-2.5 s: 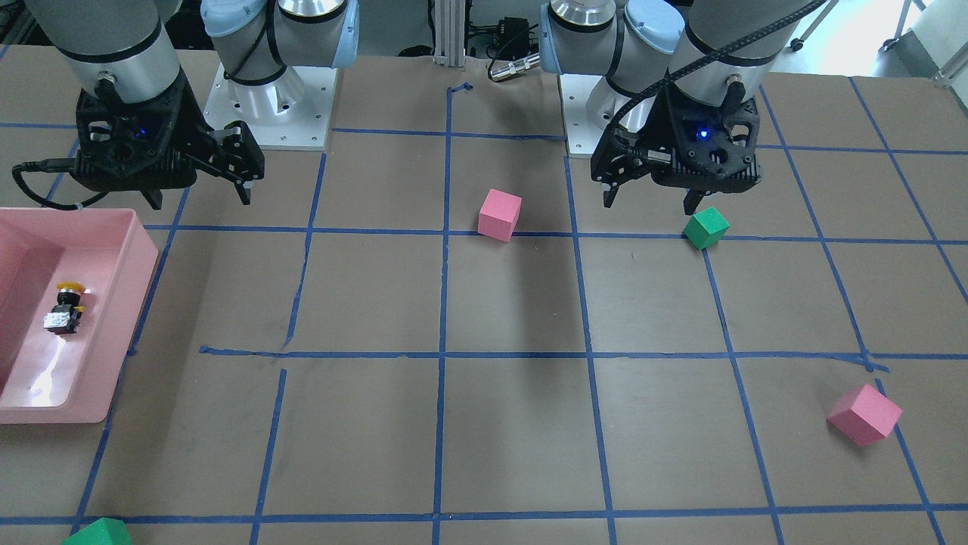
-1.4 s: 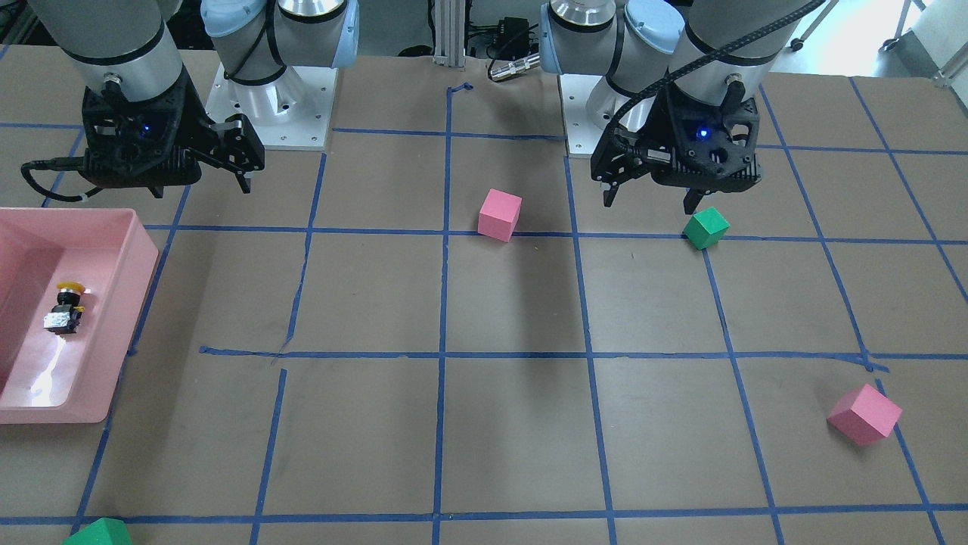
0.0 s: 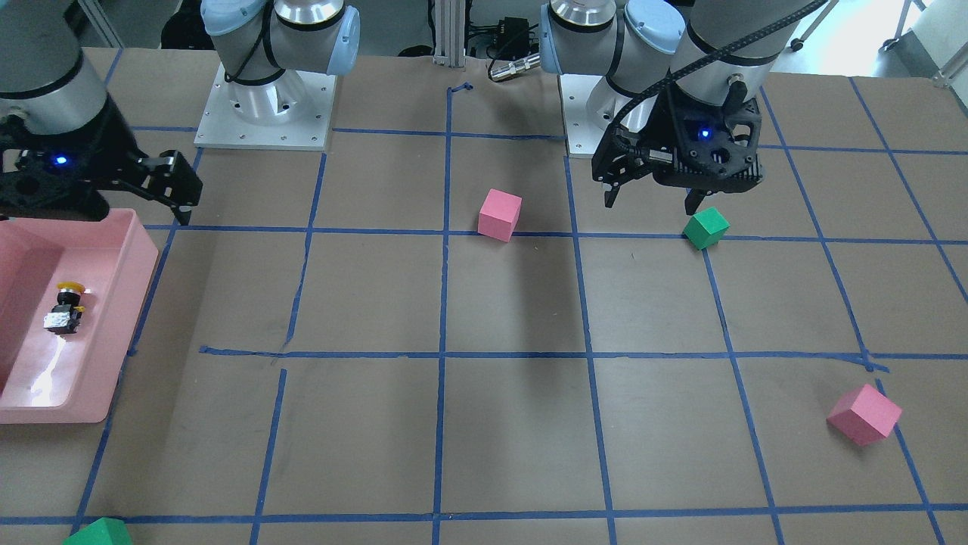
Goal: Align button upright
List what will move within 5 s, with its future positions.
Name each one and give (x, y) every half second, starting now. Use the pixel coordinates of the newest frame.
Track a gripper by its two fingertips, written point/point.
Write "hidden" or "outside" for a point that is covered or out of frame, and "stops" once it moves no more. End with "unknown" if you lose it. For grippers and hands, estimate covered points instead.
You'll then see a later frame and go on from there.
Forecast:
yellow-capped black push button: (64, 309) (64, 309) (64, 309) (64, 309) (64, 309) (64, 309) (64, 309) (62, 309) (61, 309) (39, 304) (56, 312)
robot's right gripper: (188, 218)/(108, 214) (65, 234)/outside (21, 276)/outside (57, 306)/outside (74, 315)/(17, 303) (78, 320)/(22, 308) (85, 319)/(31, 307) (93, 318)/(42, 306) (82, 316)/(58, 310) (61, 313)/(36, 307) (24, 309)/outside

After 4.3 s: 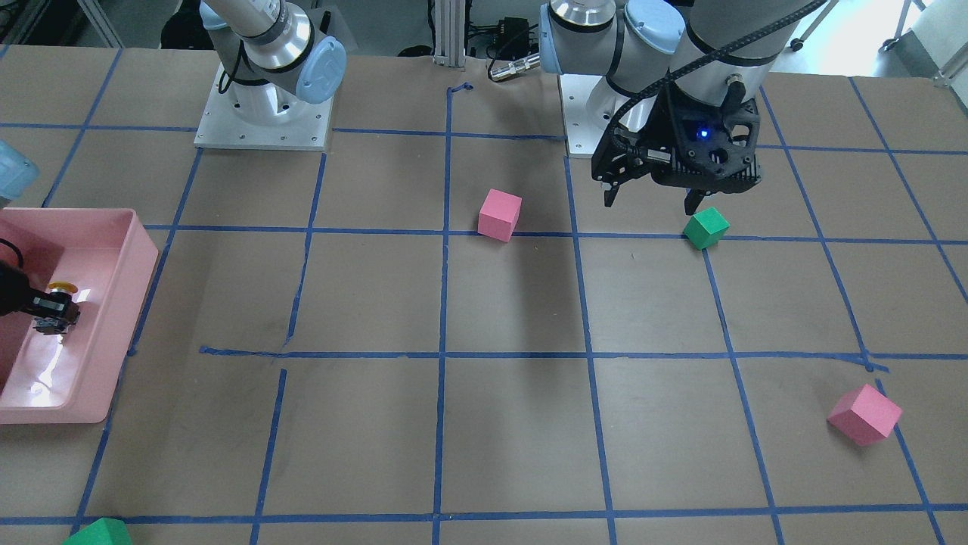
yellow-capped black push button: (54, 309) (23, 299) (107, 332) (205, 369) (298, 396) (383, 408) (450, 418) (454, 416) stops
robot's right gripper: (74, 316)/(50, 310) (45, 310)/(19, 303) (8, 315)/outside (151, 356)/(120, 352) (345, 421)/(317, 416) (427, 429)/(401, 422) (461, 426)/(436, 419) (471, 421)/(446, 414) (480, 415)/(441, 403) (493, 386)/(435, 375) (435, 334)/(372, 336)

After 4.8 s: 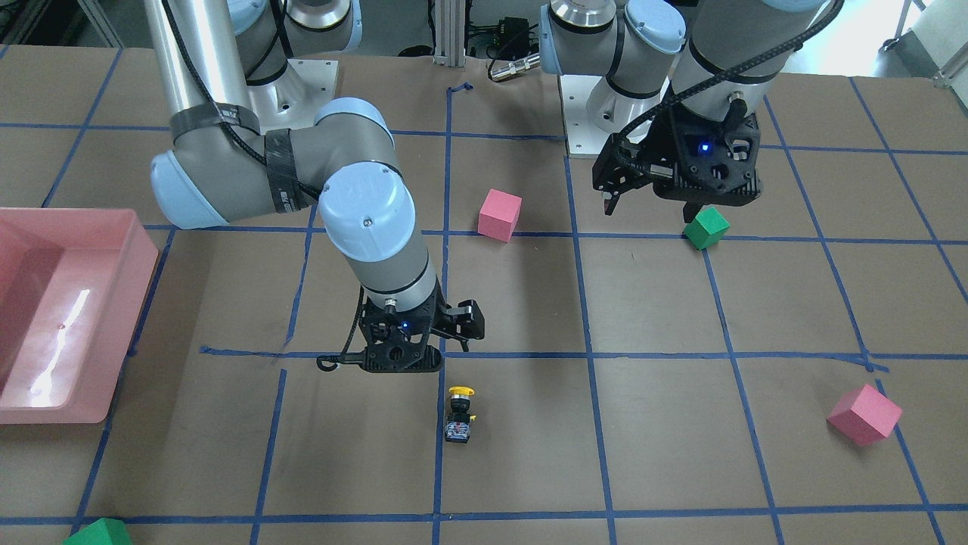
robot's left gripper: (679, 220)/(608, 213) (665, 259)/(596, 253) (609, 309)/(542, 302) (564, 337)/(503, 328) (535, 344)/(479, 336) (508, 353)/(455, 347) (494, 384)/(440, 377) (488, 399)/(436, 392) (485, 404)/(436, 397) (472, 406)/(448, 403) (471, 403)/(446, 400)
robot's right gripper: (465, 347)/(405, 347) (383, 307)/(318, 311) (328, 289)/(259, 293) (243, 278)/(169, 282) (189, 272)/(110, 270) (175, 270)/(96, 266) (173, 268)/(94, 264) (174, 266)/(94, 263) (180, 262)/(100, 258) (216, 250)/(136, 251) (228, 237)/(150, 239)

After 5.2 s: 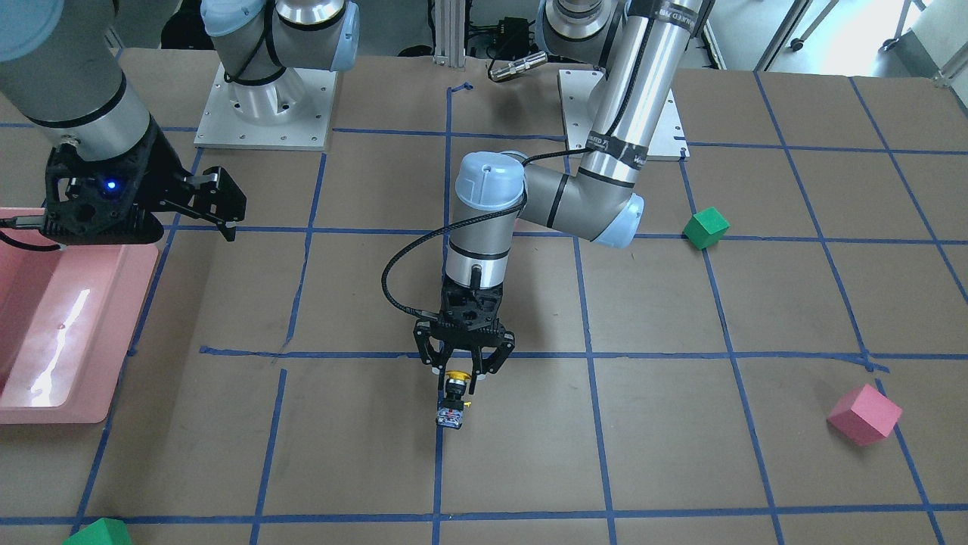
yellow-capped black push button: (452, 400) (453, 364) (453, 329) (450, 317) (444, 326) (437, 335) stops
robot's left gripper: (467, 392)/(441, 388) (471, 341)/(444, 341) (461, 297)/(435, 299) (453, 307)/(429, 313) (450, 327)/(426, 335) (450, 325)/(426, 334) (447, 317)/(424, 325) (451, 314)/(423, 324) (474, 297)/(428, 312) (513, 232)/(457, 238) (564, 207)/(506, 201)
robot's right gripper: (230, 235)/(152, 236) (233, 231)/(156, 233) (231, 231)/(153, 232) (231, 228)/(153, 230) (241, 223)/(163, 227) (257, 220)/(180, 225) stops

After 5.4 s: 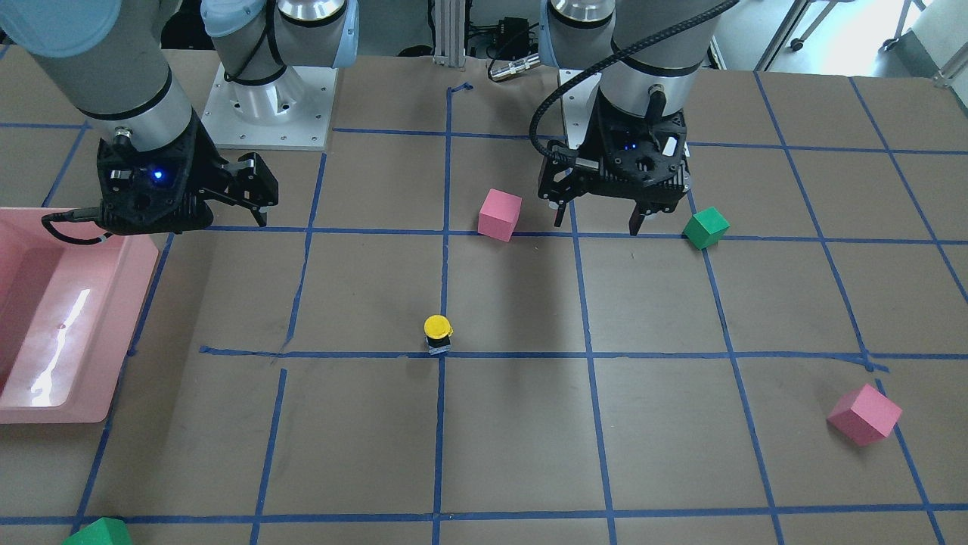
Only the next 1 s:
robot's left gripper: (618, 233)/(557, 226) (670, 224)/(597, 219) (680, 213)/(606, 209)

